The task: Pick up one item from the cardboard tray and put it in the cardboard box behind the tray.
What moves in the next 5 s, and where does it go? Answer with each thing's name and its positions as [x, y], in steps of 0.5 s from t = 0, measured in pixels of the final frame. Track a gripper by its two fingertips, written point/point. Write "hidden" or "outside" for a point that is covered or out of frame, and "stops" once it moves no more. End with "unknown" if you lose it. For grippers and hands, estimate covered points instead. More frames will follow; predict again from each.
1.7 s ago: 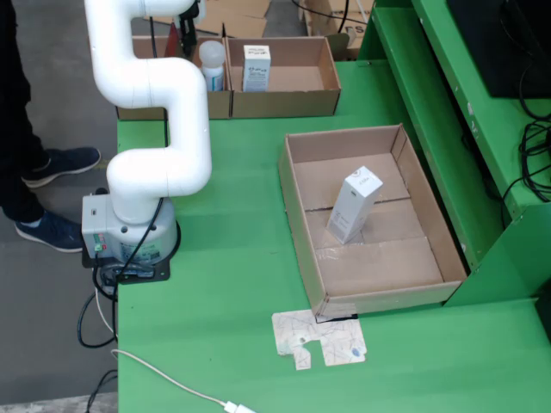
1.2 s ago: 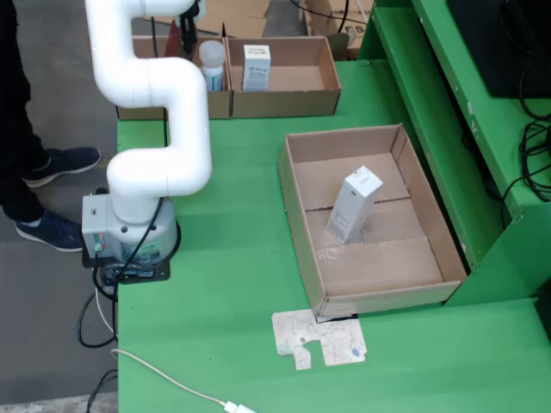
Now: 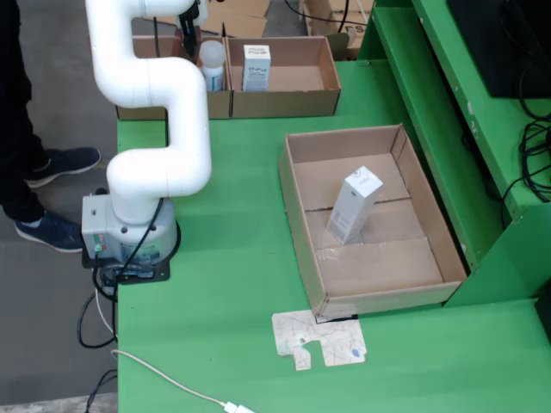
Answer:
pink-red slim carton: [182, 51] [187, 53] [191, 56] [187, 56] [185, 57] [183, 56] [182, 56] [182, 56] [181, 57] [175, 64] [176, 68]
black two-finger gripper: [190, 57]/[188, 39] [193, 62]/[190, 43] [195, 65]/[192, 46] [191, 65]/[188, 46] [188, 64]/[186, 45] [187, 64]/[184, 45] [186, 63]/[183, 44] [186, 63]/[183, 44] [186, 63]/[183, 40] [186, 65]/[183, 25] [186, 65]/[183, 23]

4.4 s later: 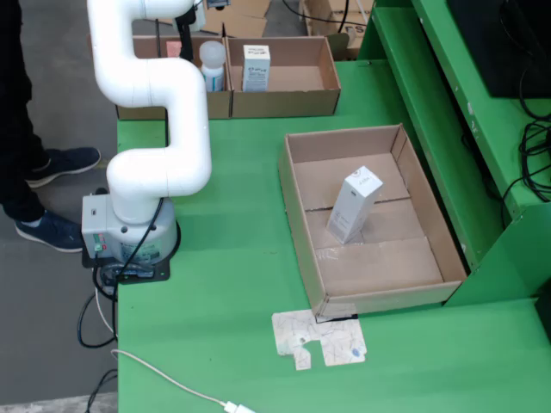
black two-finger gripper: [186, 65]/[183, 26] [186, 65]/[183, 23] [186, 65]/[183, 20] [186, 65]/[183, 20] [186, 65]/[183, 20] [195, 66]/[191, 20] [211, 72]/[205, 26] [229, 79]/[221, 32] [245, 86]/[236, 38] [258, 93]/[247, 43] [271, 106]/[258, 55]

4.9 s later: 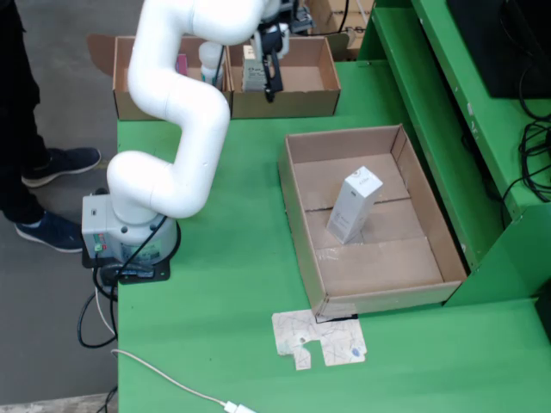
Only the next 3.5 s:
black two-finger gripper: [269, 102]/[257, 51] [278, 125]/[263, 73] [287, 149]/[269, 94] [293, 170]/[274, 113] [297, 194]/[276, 135] [303, 221]/[281, 160] [302, 241]/[279, 179] [301, 261]/[277, 198]

